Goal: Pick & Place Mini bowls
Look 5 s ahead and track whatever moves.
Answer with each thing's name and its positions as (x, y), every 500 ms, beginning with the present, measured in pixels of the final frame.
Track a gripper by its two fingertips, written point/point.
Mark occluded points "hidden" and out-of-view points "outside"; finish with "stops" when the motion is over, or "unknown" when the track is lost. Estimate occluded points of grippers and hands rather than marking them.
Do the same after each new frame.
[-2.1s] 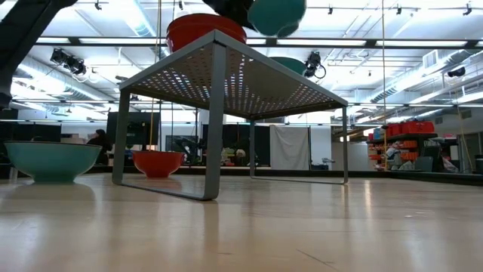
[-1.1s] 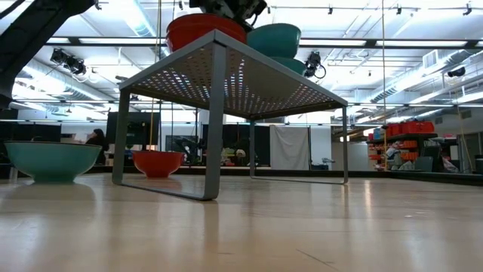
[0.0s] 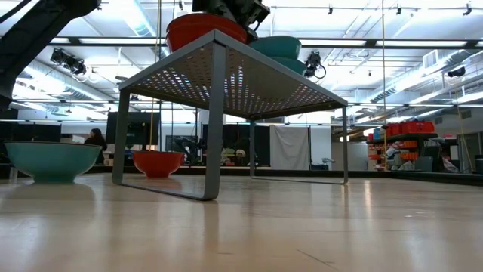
teal mini bowl: (274, 52) (275, 54) (275, 56) (276, 54) (277, 54) (279, 58) (280, 63) (280, 67) stops
robot's left gripper: (249, 66)/(250, 65) (250, 67)/(251, 66) (250, 68)/(251, 67) (252, 66)/(253, 65) (253, 65)/(254, 64) (253, 66)/(254, 65) (253, 67)/(255, 65) (254, 71)/(255, 69) (253, 71)/(257, 67) (253, 72)/(260, 64) (254, 65)/(260, 57)

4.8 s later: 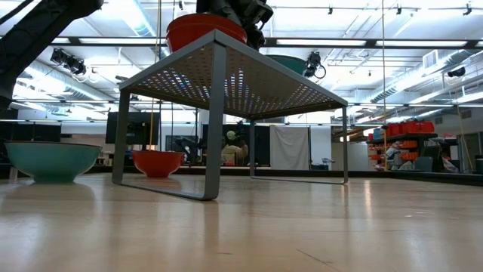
robot's left gripper: (252, 72)/(259, 64) (264, 48)/(268, 39) (276, 34)/(276, 34) (275, 36)/(275, 36) (272, 52)/(272, 52) (271, 49)/(271, 49) (270, 52)/(270, 52) (273, 55)/(273, 55) (271, 61)/(271, 61) (269, 65)/(269, 65) (267, 60)/(267, 60)

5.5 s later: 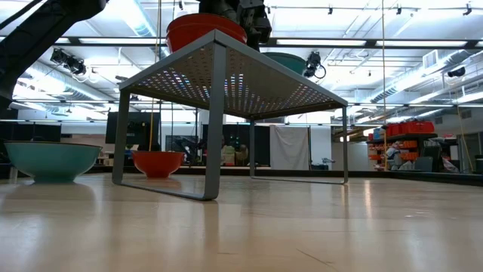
robot's left gripper: (262, 67)/(262, 67) (261, 65)/(261, 65) (257, 56)/(257, 56) (263, 31)/(263, 31) (274, 19)/(274, 19) (276, 10)/(276, 10) (262, 25)/(262, 25) (256, 35)/(256, 35) (253, 45)/(253, 45) (254, 46)/(254, 46) (253, 56)/(253, 56)

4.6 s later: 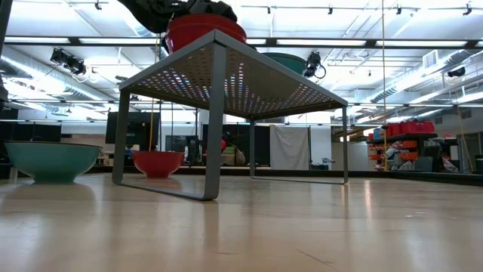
robot's left gripper: (255, 48)/(255, 48) (253, 57)/(253, 57) (254, 61)/(254, 61) (253, 63)/(253, 63) (244, 35)/(244, 35) (215, 27)/(215, 27) (186, 57)/(186, 57) (168, 74)/(168, 74) (135, 81)/(135, 81) (98, 71)/(98, 70) (78, 43)/(78, 43)

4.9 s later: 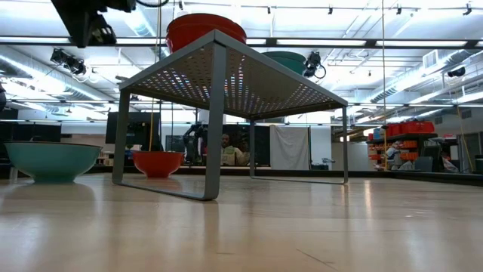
robot's left gripper: (83, 48)/(82, 47) (47, 51)/(47, 51) (36, 77)/(36, 77) (35, 101)/(34, 100) (29, 122)/(22, 118) (43, 127)/(28, 118) (27, 145)/(11, 139) (34, 151)/(21, 146) (30, 159)/(17, 156) (28, 157)/(23, 156) (27, 156)/(23, 155)

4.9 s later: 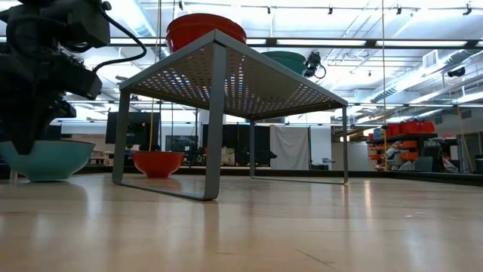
teal mini bowl: (45, 159) (50, 147) (59, 131) (81, 94) (108, 59) (148, 34) (177, 14) (194, 2) (203, 3) (228, 3) (254, 2)
robot's left gripper: (26, 157)/(22, 156) (40, 133)/(40, 133) (50, 115)/(49, 114) (66, 77)/(65, 77) (98, 48)/(97, 47) (137, 24)/(137, 23) (167, 2)/(167, 2) outside outside outside outside

